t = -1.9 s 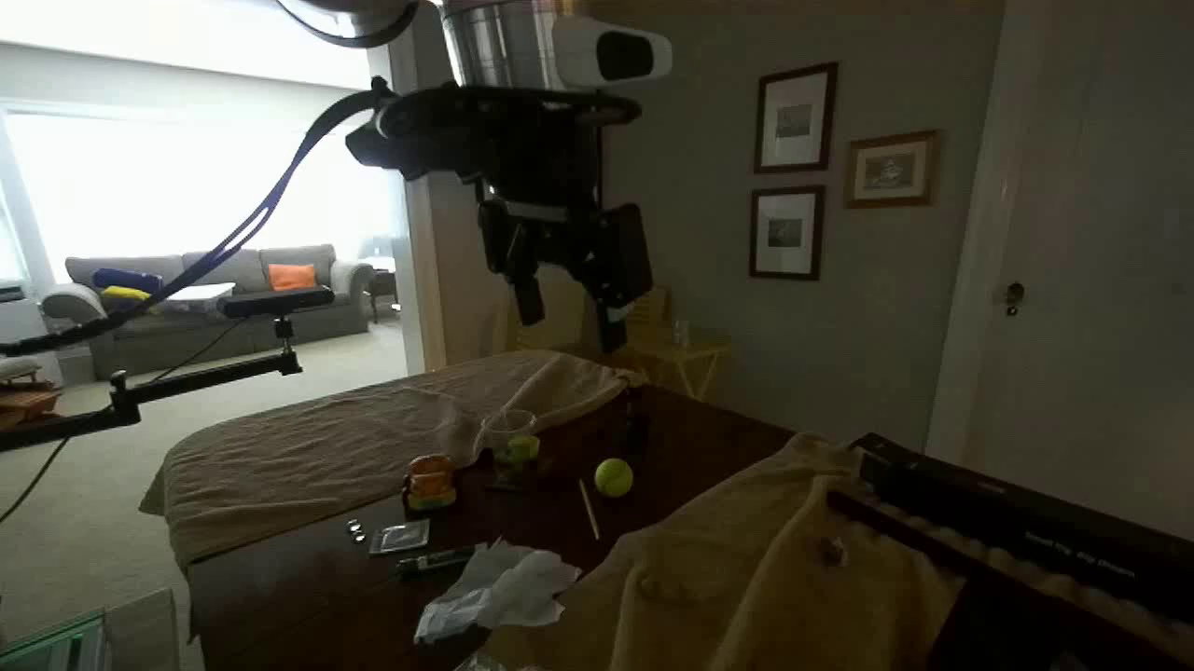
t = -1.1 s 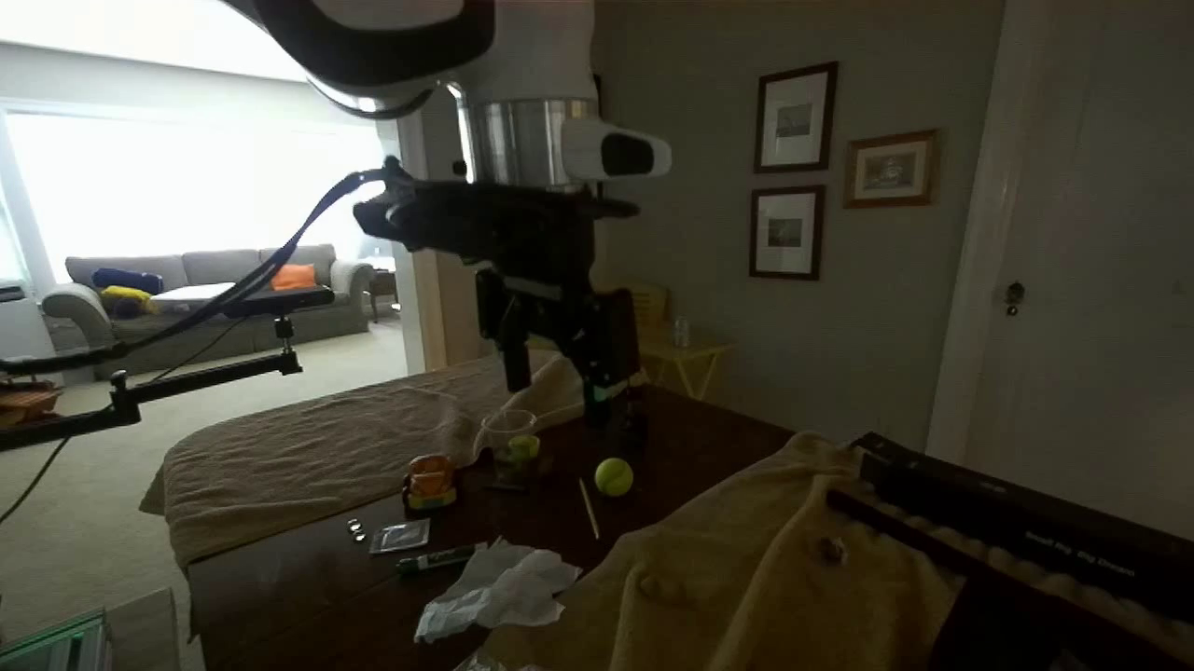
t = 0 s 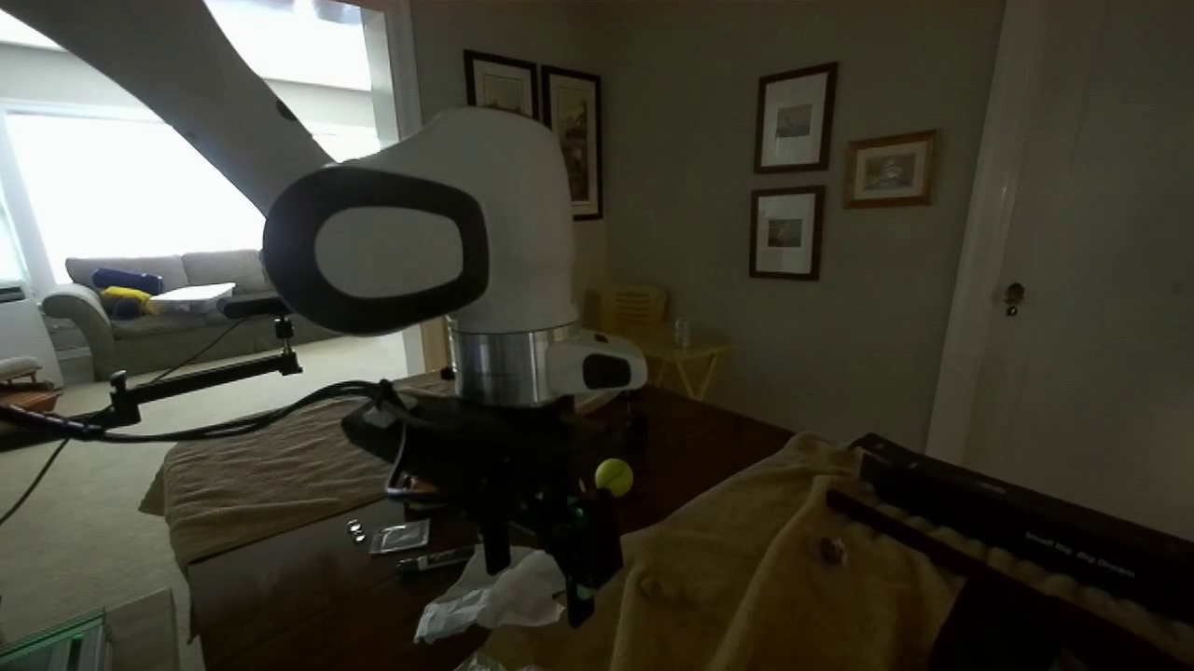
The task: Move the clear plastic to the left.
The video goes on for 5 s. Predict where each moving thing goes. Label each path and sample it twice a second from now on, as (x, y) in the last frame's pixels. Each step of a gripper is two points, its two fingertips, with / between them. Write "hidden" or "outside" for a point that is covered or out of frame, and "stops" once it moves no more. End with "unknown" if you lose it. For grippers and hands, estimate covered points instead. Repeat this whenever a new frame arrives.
clear plastic bag: (489, 667) hidden hidden hidden hidden hidden hidden hidden hidden (493, 528) (515, 469)
gripper: (581, 618)/(505, 572) outside/(490, 630) outside outside outside outside outside outside (516, 604)/(515, 604) (520, 451)/(519, 451) (525, 396)/(524, 397)

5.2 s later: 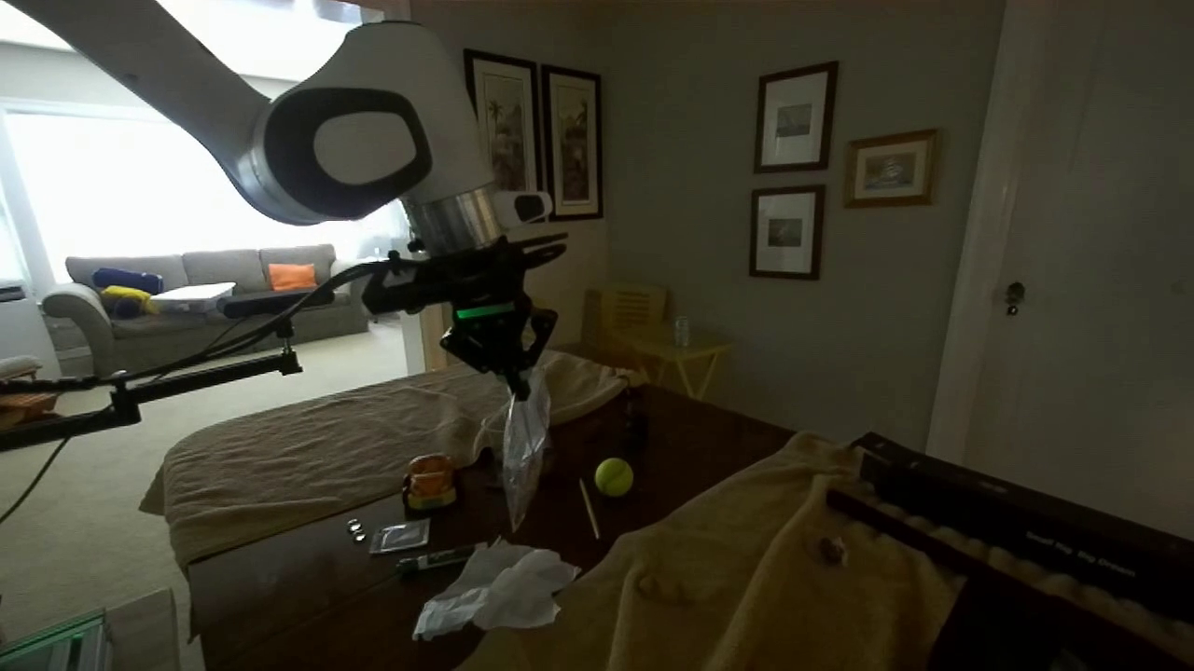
clear plastic bag: (524, 445) (555, 428) (567, 410) (574, 425) (580, 436) (585, 439) (589, 442) (587, 445) (579, 448) (571, 450) (580, 446)
gripper: (525, 397)/(525, 397) (552, 380)/(551, 380) (564, 374)/(564, 374) (575, 389)/(575, 390) (579, 403)/(579, 403) (601, 396)/(600, 397) (598, 409)/(598, 409) (569, 412)/(569, 412) (562, 415)/(562, 415) (568, 425)/(566, 425) (587, 392)/(562, 405)

